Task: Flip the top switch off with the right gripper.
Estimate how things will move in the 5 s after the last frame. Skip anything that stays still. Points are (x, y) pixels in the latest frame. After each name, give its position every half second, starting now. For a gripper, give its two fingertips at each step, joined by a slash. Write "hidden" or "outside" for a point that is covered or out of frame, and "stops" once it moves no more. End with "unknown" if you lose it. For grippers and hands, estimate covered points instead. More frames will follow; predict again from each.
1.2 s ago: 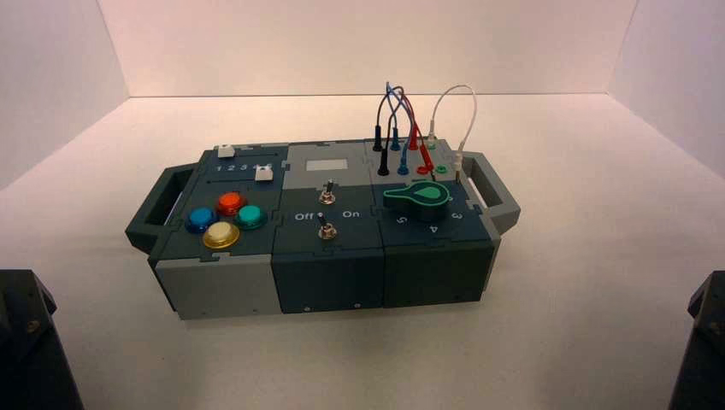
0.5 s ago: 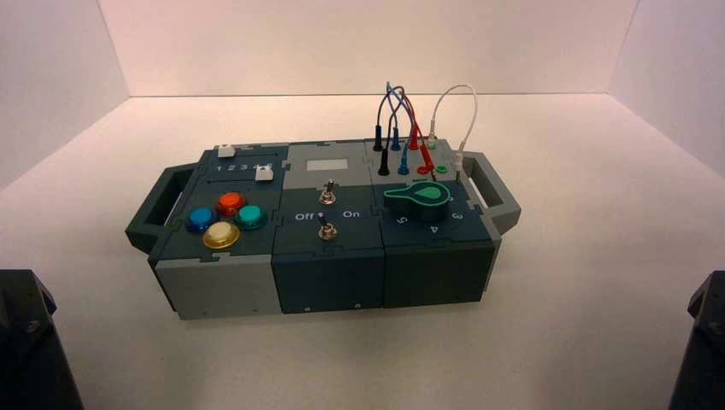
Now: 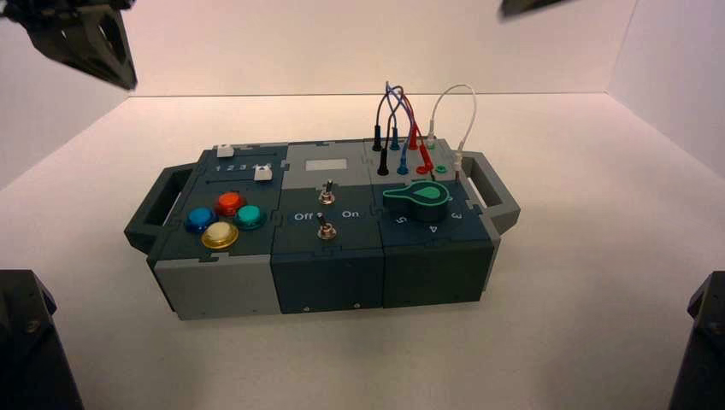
left gripper: (129, 91)/(135, 88) (143, 157)/(148, 155) (163, 181)/(168, 179) (169, 190)/(174, 187) (171, 195)/(176, 192) (174, 200)/(179, 197) stops
right gripper: (500, 16)/(504, 19) (410, 113)/(413, 116) (381, 130)/(385, 133) (368, 138)/(372, 140) (359, 144)/(363, 145) (350, 150)/(354, 151) (351, 181)/(356, 182) (366, 186)/(370, 186) (351, 190)/(355, 190) (333, 194)/(338, 194) (337, 193)/(342, 193)

